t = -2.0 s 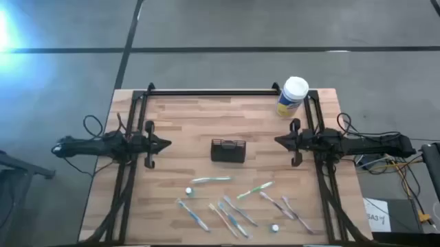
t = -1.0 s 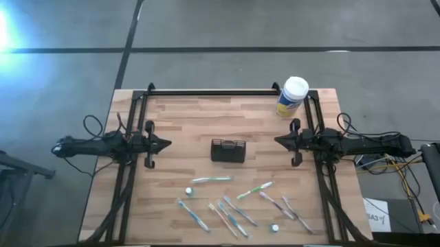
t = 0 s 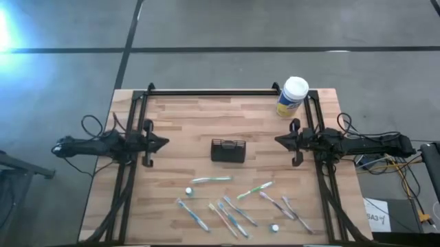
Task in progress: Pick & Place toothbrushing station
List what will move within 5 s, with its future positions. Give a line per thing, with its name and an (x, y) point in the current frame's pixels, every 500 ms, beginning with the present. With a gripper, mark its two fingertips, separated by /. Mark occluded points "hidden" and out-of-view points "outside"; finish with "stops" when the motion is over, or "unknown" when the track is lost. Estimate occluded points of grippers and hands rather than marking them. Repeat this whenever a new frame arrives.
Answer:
robot's left gripper: (167, 140)/(167, 140) (173, 137)/(173, 137) (185, 138)/(186, 138) (185, 157)/(187, 160) (181, 173)/(187, 182) (187, 183)/(194, 193) (187, 186)/(194, 196) (187, 188)/(193, 198) (187, 187)/(193, 198) (189, 190)/(192, 195) (193, 190)/(195, 194)

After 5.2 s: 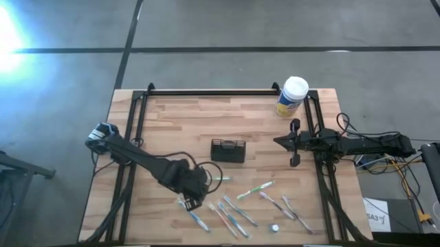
teal toothpaste tube with white cap: hidden hidden (181, 166) (197, 156) (217, 144) (224, 144) (226, 145) (228, 147) (228, 148) hidden hidden
robot's left gripper: (194, 185)/(196, 190) (183, 167)/(184, 171) (174, 163)/(174, 167) (180, 150)/(181, 155) (209, 134)/(210, 139) (219, 137)/(219, 142) (223, 139)/(222, 143) (222, 142)/(221, 147) (225, 145)/(225, 149) (225, 148)/(224, 153) (226, 147)/(225, 154)

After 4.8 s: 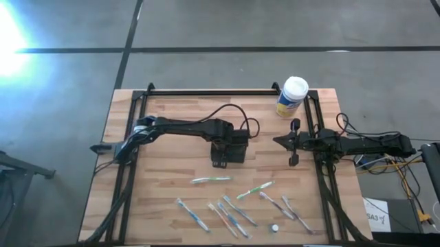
robot's left gripper: (225, 149)/(225, 153) (228, 145)/(227, 154) (228, 146)/(226, 154) (198, 137)/(198, 137) (181, 139)/(181, 139) (175, 140)/(175, 140) (172, 137)/(172, 137) (174, 139)/(174, 140) (174, 140)/(174, 140) (175, 143)/(175, 143) (175, 145)/(175, 146)
robot's right gripper: (273, 139)/(273, 139) (273, 139)/(273, 139) (273, 139)/(273, 139) (273, 139)/(273, 139) (275, 136)/(275, 136) (275, 137)/(275, 137) (281, 143)/(281, 143) (285, 182)/(285, 182) (285, 221)/(285, 221) (282, 229)/(283, 228) (272, 233)/(279, 227)

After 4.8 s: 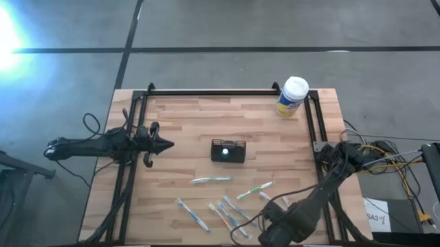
teal toothpaste tube with white cap: hidden hidden hidden hidden hidden hidden hidden hidden (269, 191) (257, 153) (242, 139)
robot's right gripper: (275, 234)/(280, 229) (273, 232)/(281, 226) (273, 232)/(282, 226) (271, 232)/(279, 227) (271, 232)/(279, 228) (270, 233)/(279, 228) (272, 232)/(278, 229) (275, 232)/(278, 229) (273, 200)/(275, 197) (263, 154)/(265, 150) (247, 139)/(247, 135)

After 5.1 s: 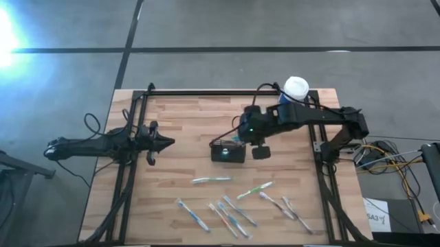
robot's right gripper: (245, 139)/(244, 135) (240, 144)/(238, 140) (238, 147)/(235, 144) (238, 149)/(235, 146) (238, 148)/(235, 145) (238, 149)/(235, 147) (237, 153)/(234, 151) stops

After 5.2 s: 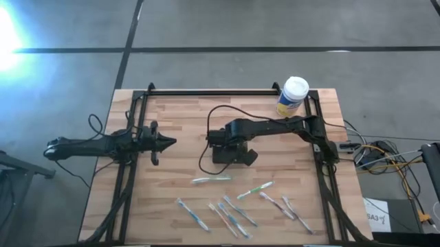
robot's left gripper: (176, 141)/(176, 142) (176, 141)/(176, 142) (176, 140)/(176, 141) (181, 152)/(181, 152) (190, 158)/(190, 158) (204, 158)/(204, 159) (212, 159)/(212, 159) (212, 158)/(212, 158) stops
robot's right gripper: (235, 155)/(232, 152) (235, 154)/(231, 150) (235, 156)/(232, 152) (254, 145)/(254, 145) (261, 151)/(261, 151) (257, 157)/(257, 157) (253, 158)/(253, 158) (249, 160)/(249, 160) (246, 160)/(246, 160) stops

